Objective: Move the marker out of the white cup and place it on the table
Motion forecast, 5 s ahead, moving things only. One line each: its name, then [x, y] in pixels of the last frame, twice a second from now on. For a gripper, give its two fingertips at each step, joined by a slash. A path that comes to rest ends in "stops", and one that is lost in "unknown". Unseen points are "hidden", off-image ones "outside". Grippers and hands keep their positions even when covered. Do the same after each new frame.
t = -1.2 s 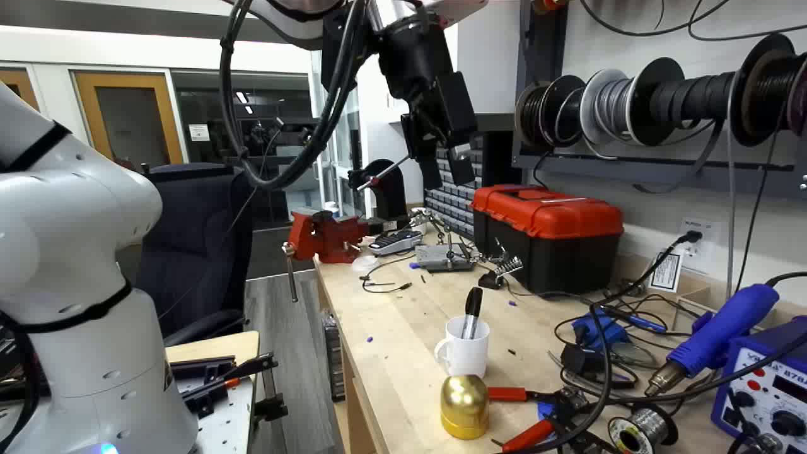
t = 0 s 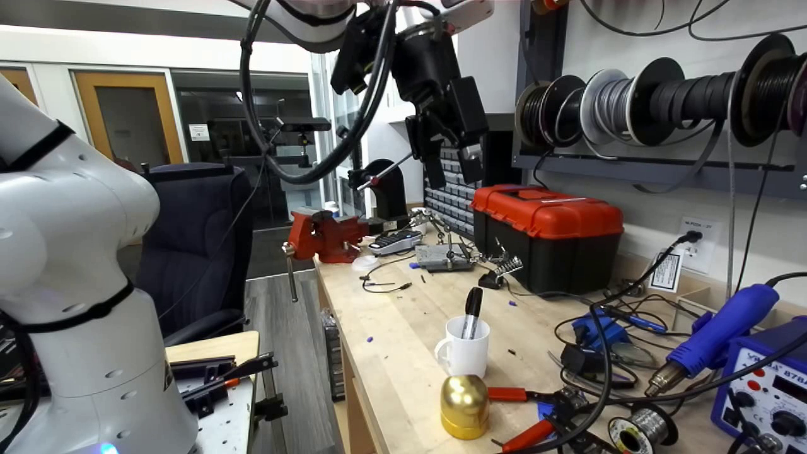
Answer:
gripper: [474, 182]/[441, 188] [490, 207]/[449, 209] [493, 245]/[450, 241] [493, 254]/[450, 250] [494, 267]/[451, 262] [497, 282]/[453, 276] [500, 298]/[457, 289] [498, 311]/[455, 300] [491, 316]/[463, 308] [483, 315]/[475, 313] [486, 313]/[478, 311]

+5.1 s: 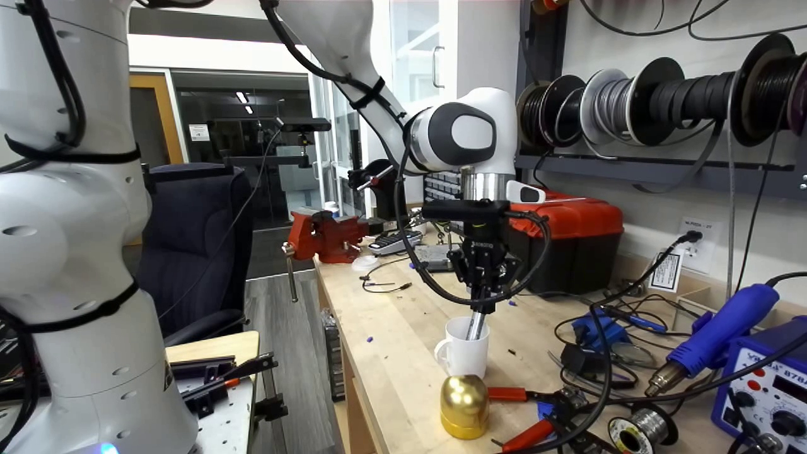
black and gray marker: [475, 328] [473, 292] [471, 256] [469, 222] [451, 231] [434, 246] [426, 259] [422, 272] [419, 283] [418, 290] [418, 298]
gripper: [487, 312]/[479, 310] [497, 286]/[488, 285] [493, 246]/[484, 246] [479, 206]/[470, 206] [464, 218]/[456, 217] [445, 237]/[438, 235] [432, 256]/[426, 253] [430, 269]/[424, 266] [433, 274]/[423, 269] [444, 278]/[417, 264] [454, 271]/[422, 256]

